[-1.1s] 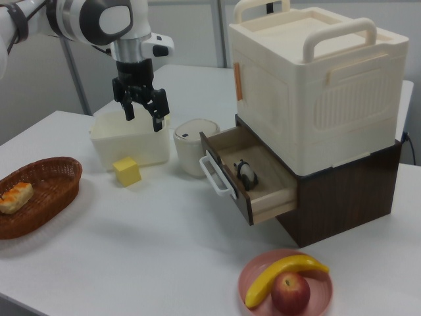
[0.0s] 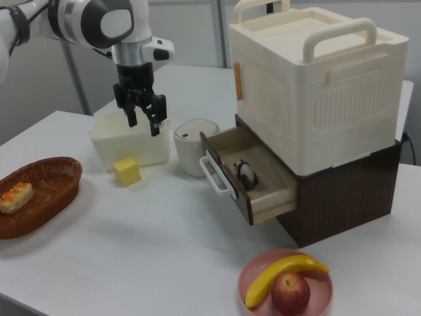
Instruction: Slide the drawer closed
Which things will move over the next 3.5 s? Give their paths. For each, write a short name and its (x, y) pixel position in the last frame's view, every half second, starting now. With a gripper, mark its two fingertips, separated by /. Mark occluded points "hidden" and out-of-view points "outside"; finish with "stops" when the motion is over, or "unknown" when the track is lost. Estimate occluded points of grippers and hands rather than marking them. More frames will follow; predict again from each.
wooden drawer with white handle: (258, 171) (258, 171) (262, 169) (277, 164) (290, 158) (295, 156) (299, 154) (301, 153)
black robot gripper: (133, 126)/(155, 135) (151, 142)/(164, 149) (172, 156)/(179, 162) (203, 166)/(209, 172) (230, 173)/(236, 179) (216, 162)/(227, 169) (203, 150)/(217, 158) (162, 131)/(184, 139)

